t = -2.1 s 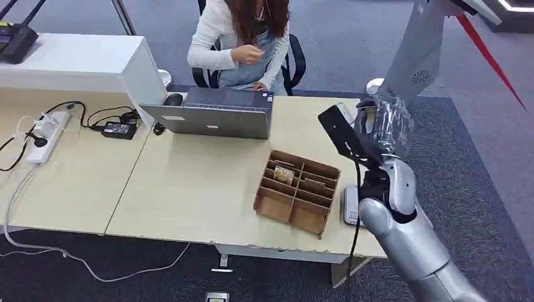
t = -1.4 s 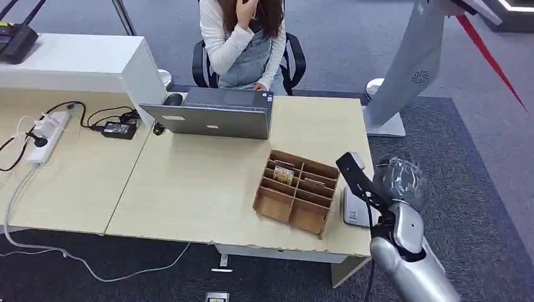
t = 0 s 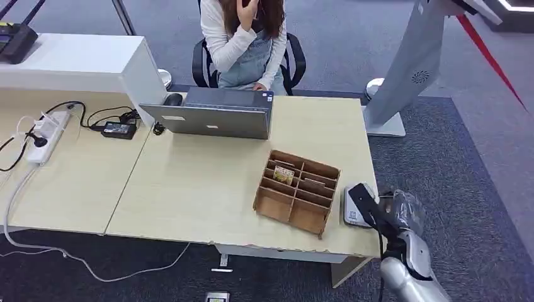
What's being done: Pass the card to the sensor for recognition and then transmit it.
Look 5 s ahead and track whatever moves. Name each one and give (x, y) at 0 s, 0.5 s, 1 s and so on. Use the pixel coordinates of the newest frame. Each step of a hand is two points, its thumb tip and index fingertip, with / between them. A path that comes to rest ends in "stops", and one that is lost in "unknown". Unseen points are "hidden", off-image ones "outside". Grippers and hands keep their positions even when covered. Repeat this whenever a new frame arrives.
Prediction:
yellow printed card: (387, 197) (359, 117) (321, 49) (254, 40) (237, 67) hidden hidden hidden hidden hidden hidden
five-fingered robot hand: (383, 203)/(387, 194) (354, 123)/(354, 114) (316, 54)/(312, 47) (250, 45)/(246, 36) (241, 78)/(239, 61) (275, 105)/(277, 59) (310, 132)/(314, 56) (312, 156)/(324, 77) (307, 156)/(316, 96) (299, 154)/(300, 124) (293, 162)/(293, 138)
human hand on the left: (240, 0)/(255, 0) (272, 24)/(282, 32) (290, 41)/(296, 56) (255, 42)/(263, 54) (235, 69)/(242, 79) (232, 75)/(236, 84) (230, 82)/(230, 88) (237, 81)/(235, 88) stops
human hand on the right: (255, 85)/(253, 90) (255, 85)/(252, 90) (255, 84)/(252, 89) outside outside outside (232, 83)/(230, 88) (237, 83)/(235, 88) stops

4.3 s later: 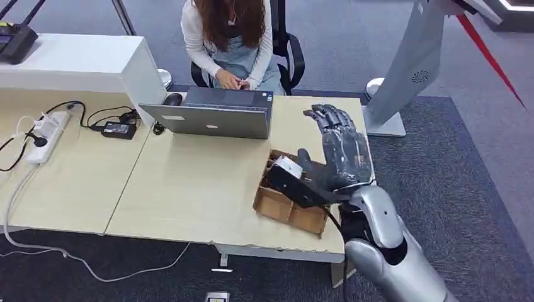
five-fingered robot hand: (302, 151)/(305, 113) (295, 159)/(295, 137) (291, 167)/(290, 140) (289, 173)/(287, 146) (287, 175)/(285, 151) (287, 174)/(286, 153) (287, 174)/(286, 158) (287, 174)/(287, 160) (292, 174)/(293, 155) (298, 174)/(299, 150) (305, 175)/(307, 151)

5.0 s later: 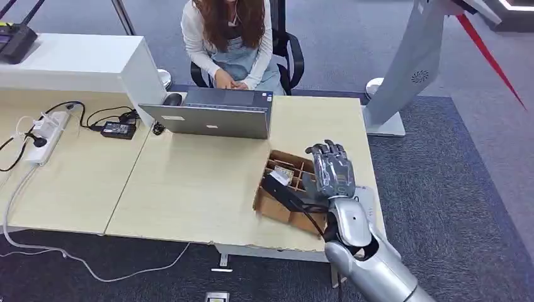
five-fingered robot hand: (305, 175)/(307, 151) (304, 184)/(305, 156) (303, 187)/(305, 158) (306, 191)/(310, 161) (309, 190)/(313, 165) (310, 188)/(313, 169) (312, 185)/(314, 174) (312, 184)/(313, 174) (311, 184)/(313, 174) (309, 188)/(313, 165) (307, 192)/(314, 156)

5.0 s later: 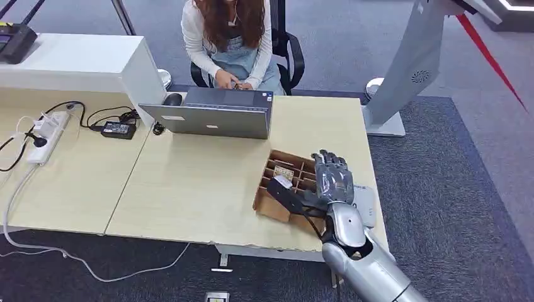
thin beige card: (314, 183) (314, 183) (314, 183) (314, 183) (314, 183) (313, 182) (313, 181) (312, 177) (312, 158) (312, 140) (300, 112)
five-fingered robot hand: (307, 192)/(314, 156) (308, 188)/(313, 162) (310, 184)/(313, 169) (310, 184)/(310, 172) (309, 185)/(310, 175) (309, 184)/(310, 175) (309, 183)/(310, 175) (308, 179)/(309, 171) (305, 159)/(306, 151) (301, 140)/(303, 132) (292, 112)/(294, 104)
human hand on the left: (239, 82)/(232, 88) (239, 82)/(232, 88) (239, 82)/(232, 88) (239, 80)/(231, 88) (239, 79)/(231, 88) (238, 79)/(231, 88) (238, 79)/(231, 88) (240, 77)/(233, 87) (248, 70)/(243, 82) (257, 63)/(253, 77) (269, 62)/(266, 80)
human hand on the right: (239, 84)/(236, 88) (240, 84)/(237, 88) (240, 84)/(237, 88) (239, 83)/(240, 88) (261, 10)/(249, 8) (255, 18)/(245, 18) (249, 26)/(241, 29) (244, 35)/(238, 41) (245, 53)/(239, 58) (246, 70)/(241, 75) (249, 84)/(244, 89)

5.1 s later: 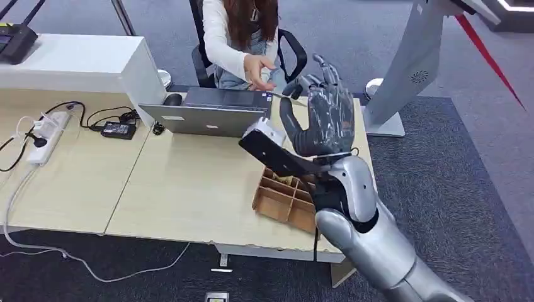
thin beige card: (288, 99) (260, 66) (257, 81) (252, 83) (248, 85) (243, 82) (238, 80) (240, 71) (233, 65) hidden hidden
five-fingered robot hand: (285, 100)/(287, 92) (255, 68)/(257, 58) (254, 83)/(256, 71) (252, 108)/(261, 67) (255, 132)/(273, 70) (279, 156)/(309, 105) (303, 180)/(345, 140) (299, 183)/(316, 166) (320, 184)/(314, 150) (252, 198)/(248, 140) (183, 213)/(182, 129)
human hand on the left: (274, 67)/(270, 87) (257, 55)/(255, 72) (249, 78)/(246, 90) (249, 81)/(246, 89) (248, 82)/(244, 88) (243, 80)/(240, 88) (237, 78)/(235, 87) (242, 68)/(241, 80) (234, 63)/(234, 77) (233, 70)/(231, 82) (232, 77)/(228, 86)
human hand on the right: (251, 84)/(247, 89) outside outside outside (251, 83)/(250, 88) (245, 80)/(242, 86) (238, 78)/(235, 84) (244, 68)/(239, 80) (231, 57)/(234, 73) (231, 66)/(233, 79) (230, 76)/(232, 84)

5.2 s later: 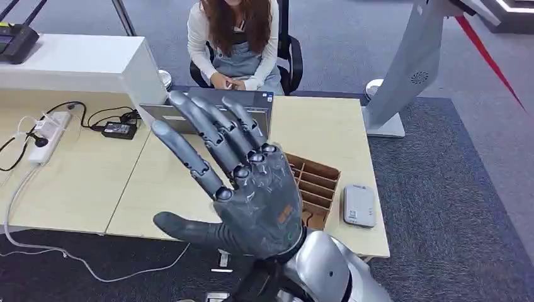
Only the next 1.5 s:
five-fingered robot hand: (156, 219)/(155, 125) (154, 220)/(163, 113) (152, 221)/(171, 100) (151, 221)/(175, 93)

